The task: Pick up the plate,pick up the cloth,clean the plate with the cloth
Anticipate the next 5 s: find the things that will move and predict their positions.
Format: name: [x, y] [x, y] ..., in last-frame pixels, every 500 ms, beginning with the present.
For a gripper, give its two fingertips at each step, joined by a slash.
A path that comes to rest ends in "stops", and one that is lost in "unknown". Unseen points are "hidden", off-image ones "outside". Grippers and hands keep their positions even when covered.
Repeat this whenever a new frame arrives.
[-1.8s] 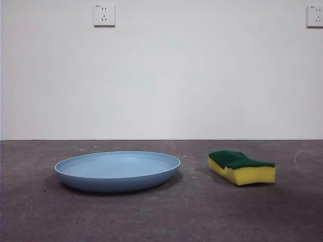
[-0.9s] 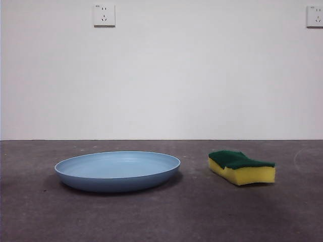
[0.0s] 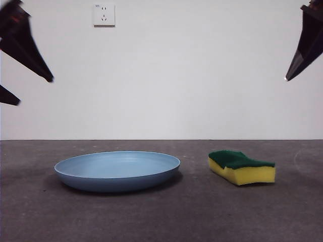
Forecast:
blue plate: [118, 171] [118, 171] [117, 172] [119, 147] [115, 128] [114, 127] [137, 121] [159, 121] [164, 127] [158, 135] [161, 131]
green and yellow sponge: [241, 168] [241, 168] [241, 168] [241, 168] [241, 168] [241, 168] [209, 131] [170, 101] [142, 128] [188, 136] [167, 115]
left gripper: [51, 81]/[19, 103] [75, 141]/[41, 152] [76, 168]/[60, 170] [75, 136]/[71, 136] [72, 113]/[68, 112] [70, 111]/[67, 110] [92, 107]/[88, 105] [112, 104]/[107, 102] [117, 104]/[112, 102] [109, 109]/[104, 108] [110, 108]/[106, 106]
right gripper: [287, 80]/[322, 98] [286, 80]/[322, 98] [285, 78]/[322, 97] [254, 83]/[292, 100] [225, 144]/[263, 148] [232, 166]/[246, 165] [204, 128]/[213, 127] [168, 98]/[176, 98] [140, 122]/[149, 123] [182, 134]/[192, 131] [161, 116]/[170, 114]

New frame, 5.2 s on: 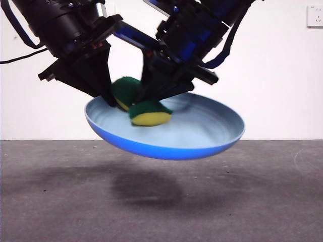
blue plate: [165, 125] [162, 125] [151, 130] [160, 119] [132, 153] [125, 170] stops
green and yellow sponge: [141, 102] [170, 145] [194, 125] [133, 99] [159, 56] [223, 17] [244, 42] [246, 127] [249, 166] [261, 168] [262, 168]
left gripper: [114, 105]/[109, 104] [111, 103]/[107, 102] [98, 110]/[93, 109] [106, 102]/[102, 100] [91, 129]/[87, 129] [86, 161]/[82, 162] [99, 144]/[67, 145] [93, 75]/[57, 79] [58, 51]/[20, 60] [52, 56]/[14, 64] [48, 56]/[18, 62]
right gripper: [135, 103]/[144, 102] [164, 144]/[174, 140] [188, 126]/[197, 122] [125, 97]/[135, 98] [154, 52]/[164, 53] [215, 13]/[225, 12] [238, 39]/[248, 38] [240, 125]/[249, 123] [242, 164]/[252, 162] [226, 174]/[274, 167] [228, 110]/[268, 113]

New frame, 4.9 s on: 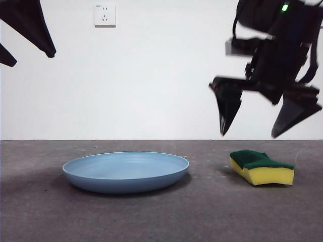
left gripper: [52, 56]/[14, 64] [37, 56]/[28, 57] [10, 55]/[7, 57] outside outside outside outside outside outside outside outside
right gripper: [223, 135]/[274, 137] [240, 51]/[253, 55] [256, 58]/[261, 62] [262, 60]/[265, 65] [262, 60]/[265, 65] [262, 60]/[265, 65] [262, 60]/[265, 65] [265, 55]/[268, 59] outside outside outside

